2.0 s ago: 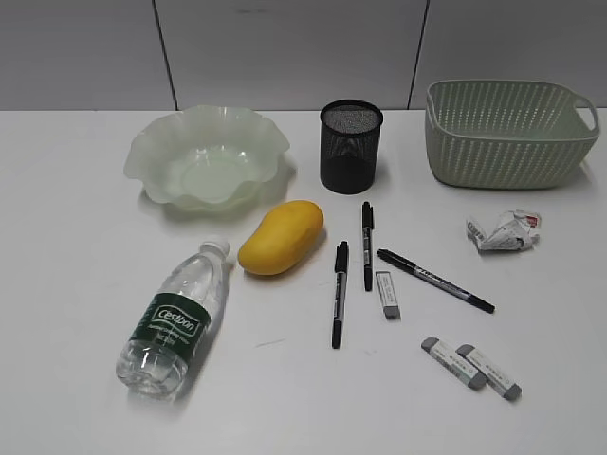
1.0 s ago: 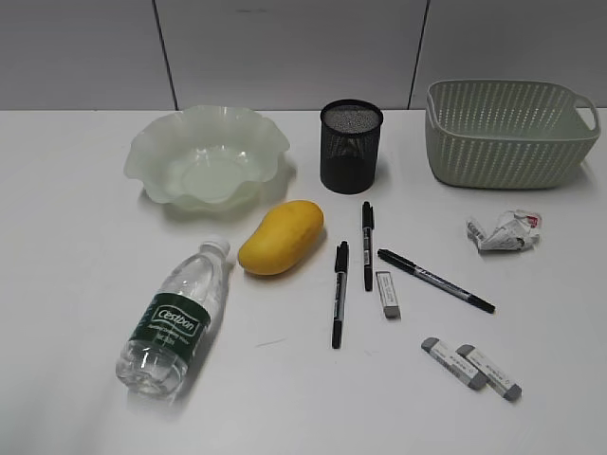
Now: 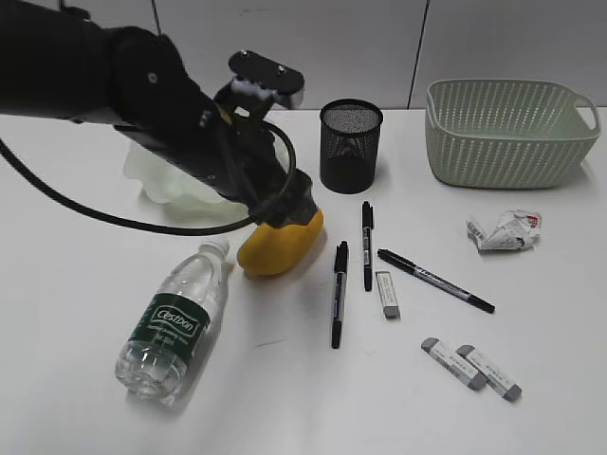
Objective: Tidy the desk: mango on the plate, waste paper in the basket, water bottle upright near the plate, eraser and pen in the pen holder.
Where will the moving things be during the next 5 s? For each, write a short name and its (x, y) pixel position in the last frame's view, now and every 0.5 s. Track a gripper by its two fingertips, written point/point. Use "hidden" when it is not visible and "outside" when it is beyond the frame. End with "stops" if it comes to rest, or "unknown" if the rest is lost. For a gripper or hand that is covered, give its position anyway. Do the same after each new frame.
yellow mango: (281, 237) (286, 191) (291, 145) (296, 99) (291, 102) (286, 107) (280, 113) (275, 118) (270, 124) (265, 129) (260, 135)
crumpled waste paper: (506, 231) (506, 231) (506, 231) (506, 231) (505, 222) (504, 213) (503, 203) (501, 194) (500, 184) (499, 175) (498, 165)
robot's left gripper: (267, 187)/(305, 212) (258, 202)/(292, 232) (263, 221)/(295, 249) (262, 95)/(301, 122) (187, 125)/(223, 144) (165, 94)/(209, 115) outside outside stops
robot's right gripper: outside outside outside outside outside outside outside outside outside outside (531, 200)/(595, 201)

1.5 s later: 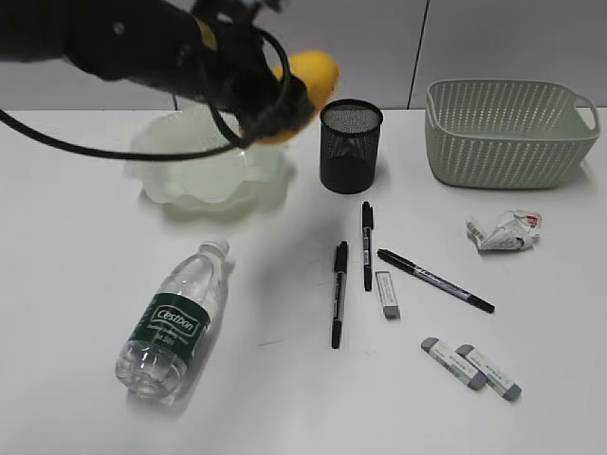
yellow mango: (296, 97) (291, 102) (285, 108) (280, 113) (275, 119) (270, 124) (265, 130) (259, 135) (254, 141) (249, 146) (244, 152)
crumpled waste paper: (506, 231) (504, 222) (503, 212) (502, 203) (501, 193) (500, 184) (499, 174) (498, 165) (497, 155) (496, 146) (495, 137)
robot's left gripper: (259, 86)/(298, 113) (188, 127)/(223, 146) (162, 91)/(206, 111) outside outside stops
robot's right gripper: outside outside outside outside outside outside outside (527, 199)/(590, 200) (493, 245)/(529, 245) (566, 93)/(567, 92) (515, 195)/(569, 188)

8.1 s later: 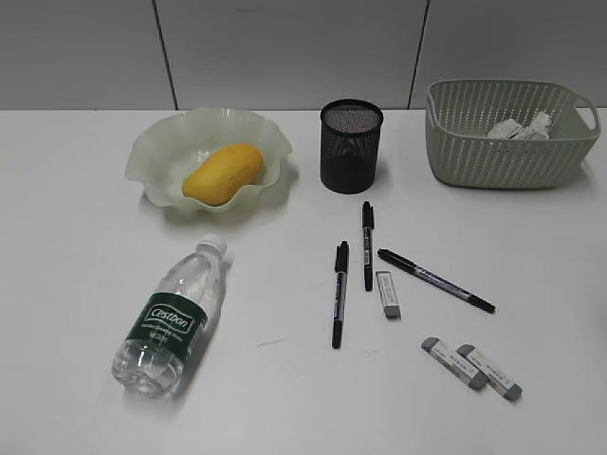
clear water bottle with green label: (170, 318) (170, 318) (170, 318) (169, 319) (154, 286) (130, 225) (133, 216) (143, 220) (149, 223) stops
robot's left gripper: outside outside outside (137, 230)/(184, 246) (174, 270)/(210, 282) (130, 195)/(163, 208) (116, 173)/(148, 185) (135, 182)/(174, 200) (13, 150)/(69, 169) outside outside

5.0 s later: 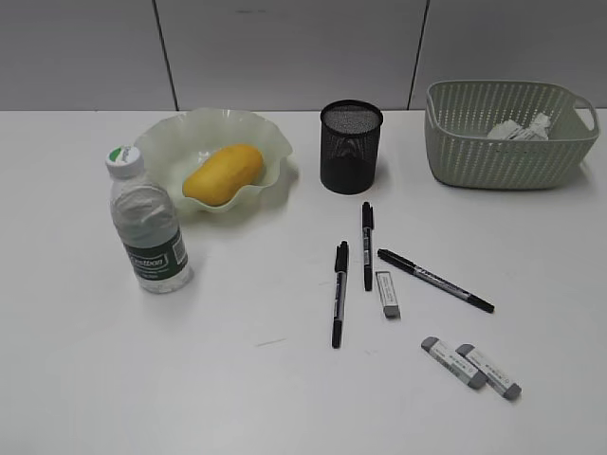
black marker pen: (435, 281) (435, 281) (435, 281) (435, 281) (436, 282) (403, 205) (369, 127) (353, 109) (358, 144) stops
robot's right gripper: outside (519, 216)/(548, 206) (395, 249)/(412, 233) (413, 277)/(427, 262) (419, 276)/(422, 273) (419, 87)/(425, 85) (353, 34)/(358, 32) (338, 90)/(367, 82) (459, 111)/(500, 96) outside outside

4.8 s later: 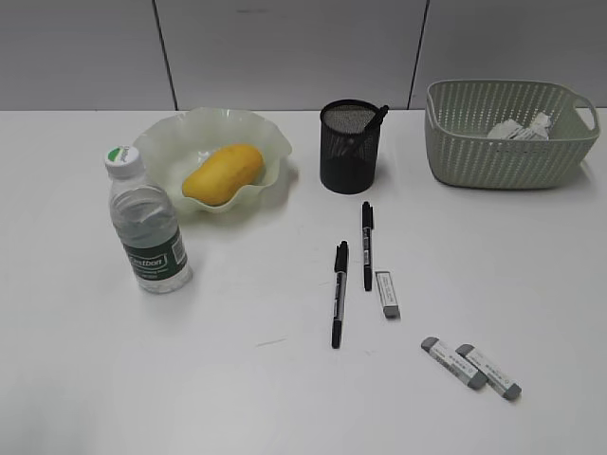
black marker pen: (340, 294) (340, 294) (340, 294) (340, 294) (323, 289) (341, 178) (370, 45) (356, 98) (342, 122) (342, 128) (344, 128)
robot's left gripper: outside (47, 87)/(78, 105) (303, 183)/(338, 198) (312, 230)/(346, 240) (328, 245)/(349, 257) (359, 176)/(367, 180) outside (377, 34)/(385, 36) (362, 40)/(389, 49) (245, 3)/(268, 12) outside/(9, 162)

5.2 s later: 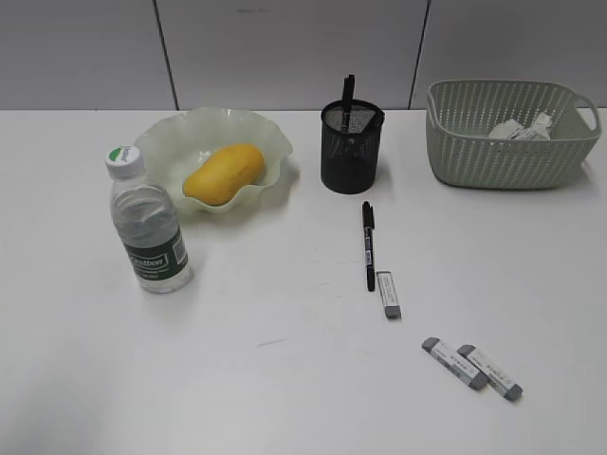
black marker pen: (368, 246) (368, 246) (368, 246) (368, 246) (368, 246) (358, 137) (349, 29) (349, 46) (353, 103) (354, 133) (354, 134)
grey and white eraser: (388, 294) (388, 294) (388, 294) (388, 294) (388, 294) (410, 298) (431, 301) (436, 302) stops
robot's right gripper: outside outside (483, 213)/(507, 207) (374, 222)/(409, 220) (352, 224)/(380, 219) (358, 229)/(365, 228) (323, 17)/(330, 16) (362, 15)/(369, 14) (343, 82)/(369, 79) (404, 64)/(439, 57) outside

